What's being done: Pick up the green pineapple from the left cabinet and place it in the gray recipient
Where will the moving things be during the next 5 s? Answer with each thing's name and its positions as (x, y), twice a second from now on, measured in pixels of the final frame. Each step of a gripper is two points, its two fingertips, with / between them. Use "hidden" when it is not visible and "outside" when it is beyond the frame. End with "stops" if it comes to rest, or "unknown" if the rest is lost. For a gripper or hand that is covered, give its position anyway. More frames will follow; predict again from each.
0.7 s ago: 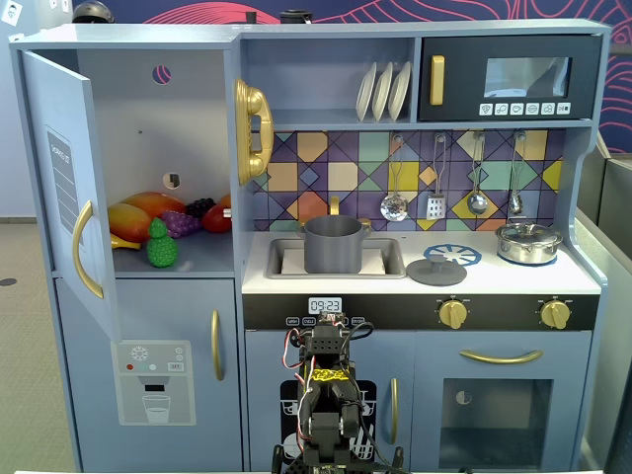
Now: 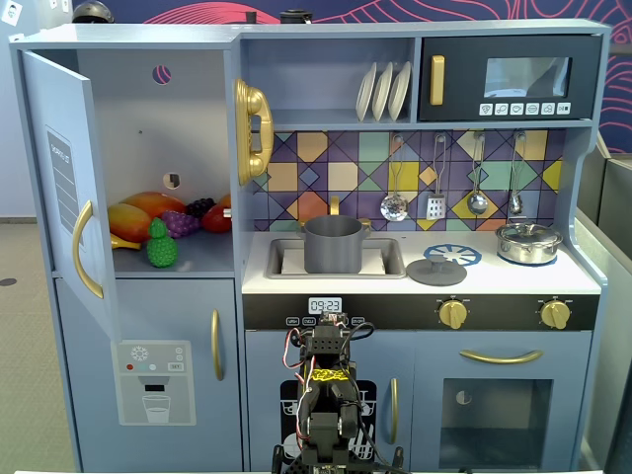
green toy pineapple: (161, 245) (161, 245) (161, 245) (161, 245) (161, 245) (161, 245) (162, 243) (163, 240) (160, 231) (248, 187) (310, 176)
black robot gripper: (322, 336)/(330, 336) (257, 305)/(267, 303) (193, 274)/(204, 270) (166, 266)/(195, 254) (150, 263)/(194, 245) (143, 263)/(185, 245) (141, 258)/(178, 243) (140, 250)/(171, 240) (140, 245)/(172, 233) (231, 196)/(262, 189) (293, 182)/(324, 179)

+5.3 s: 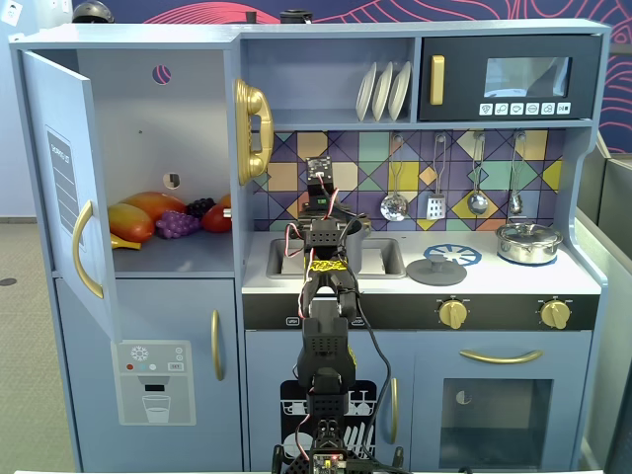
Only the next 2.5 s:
black robot gripper: (304, 201)/(334, 199) (318, 212)/(353, 210) (315, 212)/(347, 212) (317, 287)/(332, 287) (323, 333)/(331, 333) (324, 335)/(332, 335)

